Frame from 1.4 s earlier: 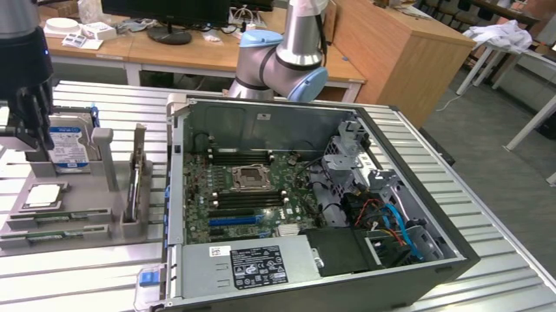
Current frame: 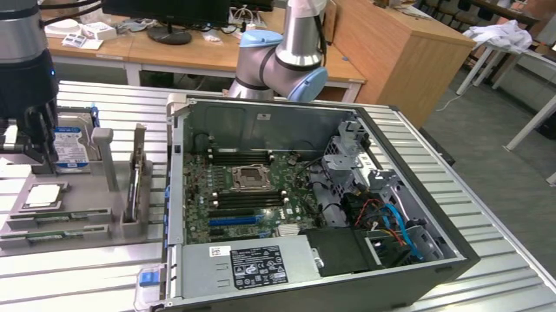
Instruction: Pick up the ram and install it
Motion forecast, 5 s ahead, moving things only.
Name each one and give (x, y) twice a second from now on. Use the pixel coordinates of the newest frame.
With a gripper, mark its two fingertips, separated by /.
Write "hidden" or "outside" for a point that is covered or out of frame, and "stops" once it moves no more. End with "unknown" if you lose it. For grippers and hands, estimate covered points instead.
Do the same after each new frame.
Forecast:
black robot gripper: (53, 178)/(59, 162) (54, 181)/(60, 165) (55, 184)/(61, 168) (56, 187)/(62, 171) (57, 189)/(63, 174) (58, 192)/(64, 177) (59, 194)/(65, 178) (59, 195)/(65, 180) (58, 197)/(64, 181) (57, 199)/(63, 184) (56, 202)/(62, 186)

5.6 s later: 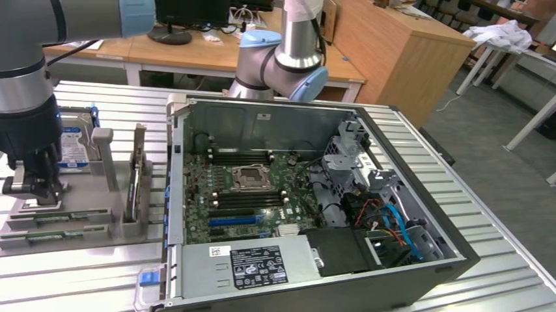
black robot gripper: (54, 205)/(60, 189) (52, 206)/(59, 191) (51, 209)/(57, 193) (51, 209)/(57, 194) (52, 210)/(58, 195) (52, 212)/(58, 196) (54, 214)/(60, 199) (54, 216)/(60, 200) (53, 219)/(59, 203) (51, 222)/(57, 206) (51, 223)/(57, 207)

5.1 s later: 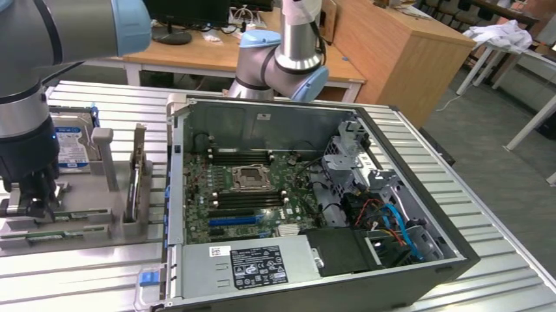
black robot gripper: (51, 223)/(57, 207) (53, 226)/(59, 210) (54, 229)/(60, 213) (54, 232)/(60, 216) (55, 234)/(61, 218) (55, 236)/(61, 220) (56, 238)/(62, 222) (58, 238)/(64, 222) (60, 238)/(66, 222) stops

